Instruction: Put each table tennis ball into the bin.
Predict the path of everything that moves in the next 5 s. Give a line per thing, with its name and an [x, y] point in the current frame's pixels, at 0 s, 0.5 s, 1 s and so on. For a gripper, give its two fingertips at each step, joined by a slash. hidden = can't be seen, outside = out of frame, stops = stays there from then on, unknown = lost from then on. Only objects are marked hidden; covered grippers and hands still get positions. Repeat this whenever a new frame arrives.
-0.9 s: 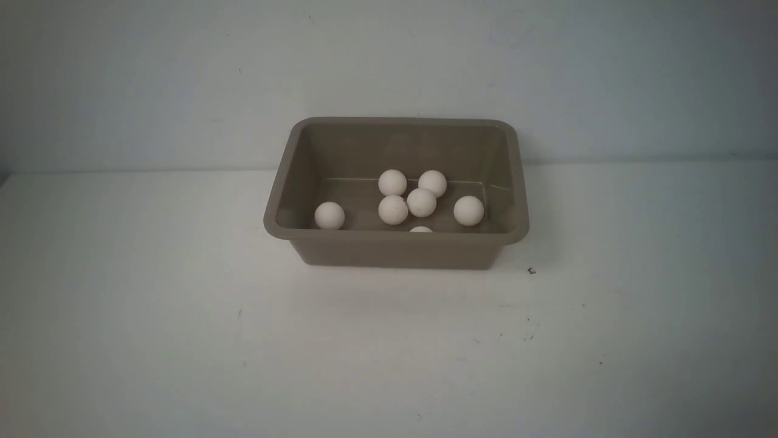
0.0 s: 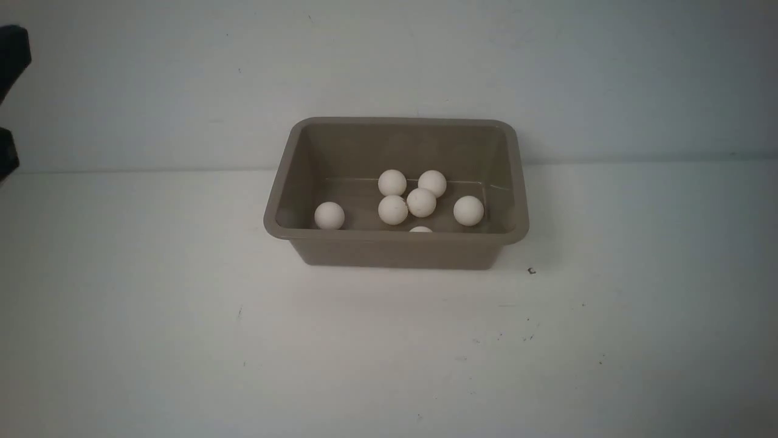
robot's left gripper: outside/[23, 29] [21, 49]/[86, 85] [12, 40]/[79, 77] outside/[62, 171] outside/[53, 362] outside stops
robot's right gripper: outside outside outside outside outside outside outside outside outside outside [770, 435]/outside

